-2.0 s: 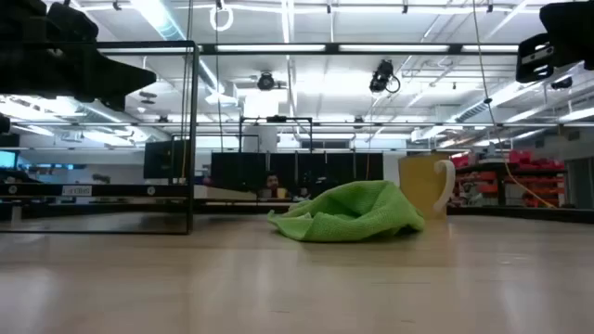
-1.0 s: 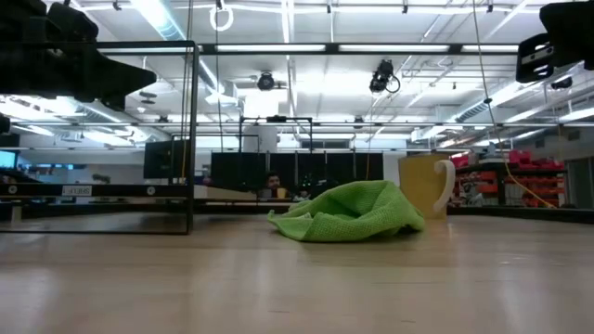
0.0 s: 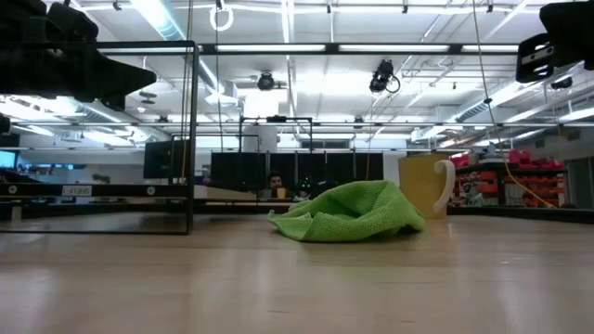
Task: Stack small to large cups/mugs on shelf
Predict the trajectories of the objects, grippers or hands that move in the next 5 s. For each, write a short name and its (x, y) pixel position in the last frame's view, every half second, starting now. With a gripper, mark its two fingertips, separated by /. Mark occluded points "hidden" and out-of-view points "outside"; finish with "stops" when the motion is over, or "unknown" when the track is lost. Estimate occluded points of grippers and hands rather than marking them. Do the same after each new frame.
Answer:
robot's left gripper: (153, 77)/(151, 75) (153, 77)/(151, 75) (153, 77)/(151, 75) (153, 74)/(151, 73) (153, 70)/(152, 68) (141, 0)/outside outside outside outside outside outside

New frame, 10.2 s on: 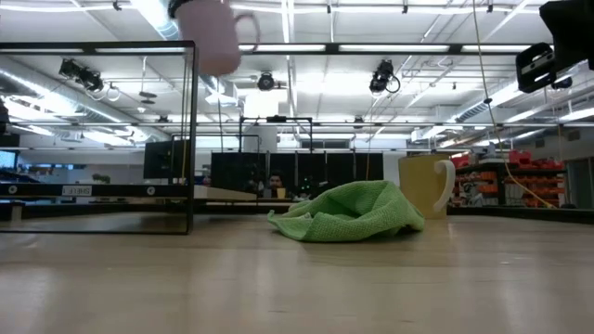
pink mug: (213, 35) (153, 86) (129, 116) (128, 133) (127, 136) stops
robot's left gripper: (202, 38)/(202, 38) (137, 95)/(137, 95) (141, 113)/(141, 112) (131, 130)/(131, 130) (129, 131)/(128, 130) (129, 131)/(128, 129) (135, 126)/(134, 122) (164, 68)/(164, 62) (130, 62)/(131, 59) (111, 93)/(113, 92) (103, 92)/(105, 91)
robot's right gripper: (547, 12)/(544, 14) (547, 13)/(544, 15) (547, 13)/(544, 15) (547, 13)/(544, 15) (547, 13)/(544, 15) (547, 13)/(544, 15) (547, 13)/(544, 15) (543, 17)/(540, 19) (541, 10)/(538, 12) (501, 27)/(499, 30) outside/(485, 1)

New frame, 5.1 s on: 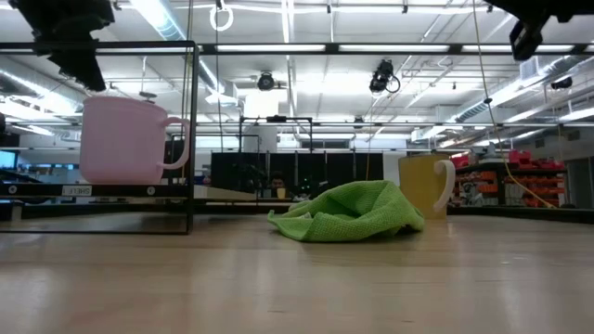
green cloth: (350, 213) (350, 213) (350, 213) (353, 213) (358, 213) (388, 212) (448, 212) (497, 212) (525, 211) stops
robot's left gripper: (102, 91)/(105, 90) (102, 89)/(104, 89) (102, 89)/(104, 89) (102, 89)/(104, 89) (102, 89)/(104, 89) (102, 89)/(104, 89) (101, 90)/(103, 89) (101, 90)/(103, 89) (101, 90)/(103, 89) (102, 89)/(104, 89) (76, 99)/(78, 99)
robot's right gripper: outside (401, 15)/(401, 16) (339, 102)/(339, 102) (313, 170)/(313, 170) (323, 210)/(323, 210) (370, 213)/(370, 213) (426, 227)/(426, 227) (522, 222)/(522, 222) (557, 221)/(557, 221) (521, 188)/(523, 188) (418, 74)/(420, 77)

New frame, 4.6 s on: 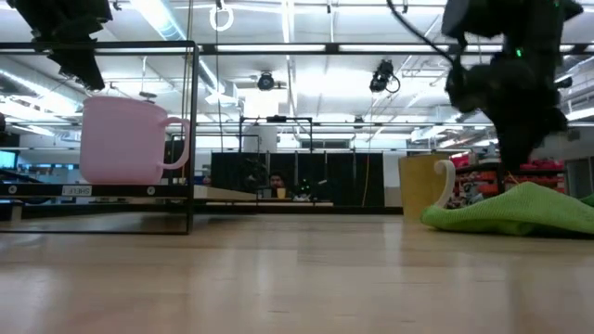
pink mug: (128, 140) (128, 140) (128, 140) (128, 140) (128, 140) (128, 140) (133, 140) (147, 139) (175, 138) (199, 136) (211, 135)
black metal-framed shelf: (111, 148) (111, 148) (111, 148) (111, 148) (111, 148) (111, 148) (117, 148) (130, 147) (154, 146) (177, 144) (190, 143)
robot's left gripper: (102, 88)/(104, 88) (71, 104)/(74, 104) (85, 137)/(86, 137) (127, 152)/(127, 151) (126, 180)/(126, 180) (126, 195)/(127, 195) (139, 195)/(140, 194) (149, 195)/(149, 195) (169, 195)/(169, 195) (181, 192)/(182, 192) (190, 188)/(190, 188)
robot's right gripper: (505, 169)/(506, 170) (407, 61)/(408, 64) (373, 81)/(374, 83) (348, 110)/(349, 111) (341, 137)/(341, 137) (341, 133)/(341, 133) (343, 136)/(343, 136) (307, 170)/(307, 170) (297, 182)/(297, 182) (305, 191)/(305, 191) (311, 196)/(311, 196)

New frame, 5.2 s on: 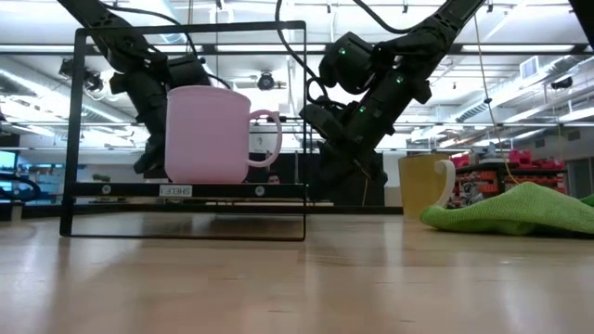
pink mug: (214, 135) (214, 135) (215, 135) (219, 135) (228, 135) (244, 135) (262, 136) (273, 136) (289, 137) (310, 138) (322, 139)
black metal-framed shelf: (192, 143) (192, 143) (193, 143) (197, 143) (209, 143) (228, 144) (248, 144) (263, 145) (281, 145) (306, 147) (321, 147)
robot's left gripper: (201, 181)/(202, 181) (196, 176)/(197, 176) (147, 203)/(147, 203) (170, 196)/(171, 196) (179, 194)/(180, 194) (191, 203)/(192, 203) (202, 197)/(203, 196) (207, 195)/(208, 194) (217, 190)/(218, 190) (237, 201)/(238, 200) (245, 193)/(246, 192)
robot's right gripper: (312, 196)/(312, 196) (313, 197)/(313, 197) (315, 199)/(315, 199) (315, 199)/(315, 199) (317, 200)/(317, 200) (330, 208)/(330, 209) (340, 213)/(340, 213) (352, 179)/(352, 179) (356, 185)/(356, 185) (381, 187)/(381, 187) (383, 183)/(383, 183)

